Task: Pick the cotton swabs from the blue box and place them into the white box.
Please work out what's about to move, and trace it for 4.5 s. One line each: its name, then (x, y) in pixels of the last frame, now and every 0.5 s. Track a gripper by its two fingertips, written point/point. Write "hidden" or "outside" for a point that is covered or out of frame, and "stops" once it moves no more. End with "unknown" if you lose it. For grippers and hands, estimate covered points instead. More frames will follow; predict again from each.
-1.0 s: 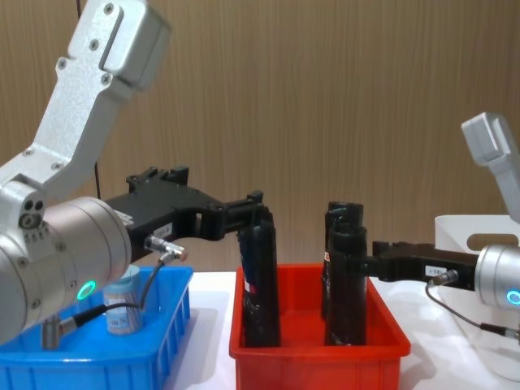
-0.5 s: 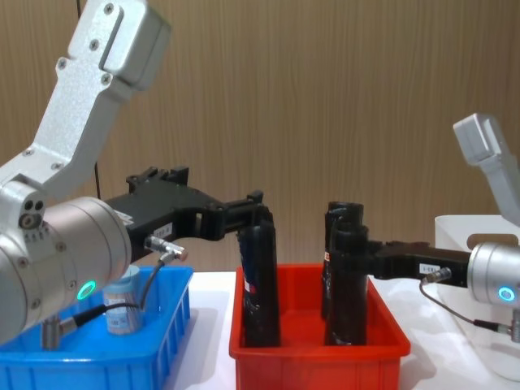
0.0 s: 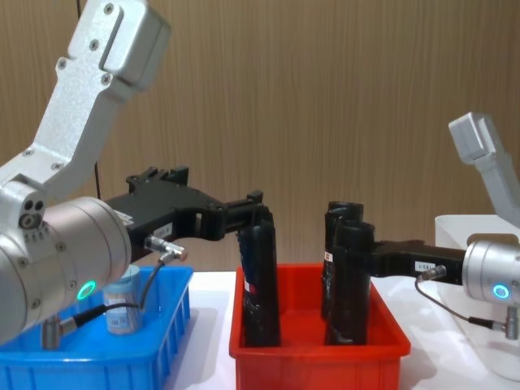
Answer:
black garbage bag roll: (350, 290) (351, 255) (364, 211) (394, 156) (445, 132) (500, 149) hidden hidden hidden hidden
right gripper: (343, 260)/(348, 249) (347, 223)/(352, 213) (361, 178)/(367, 169) (391, 122)/(396, 113) (440, 96)/(445, 88) outside outside outside outside outside

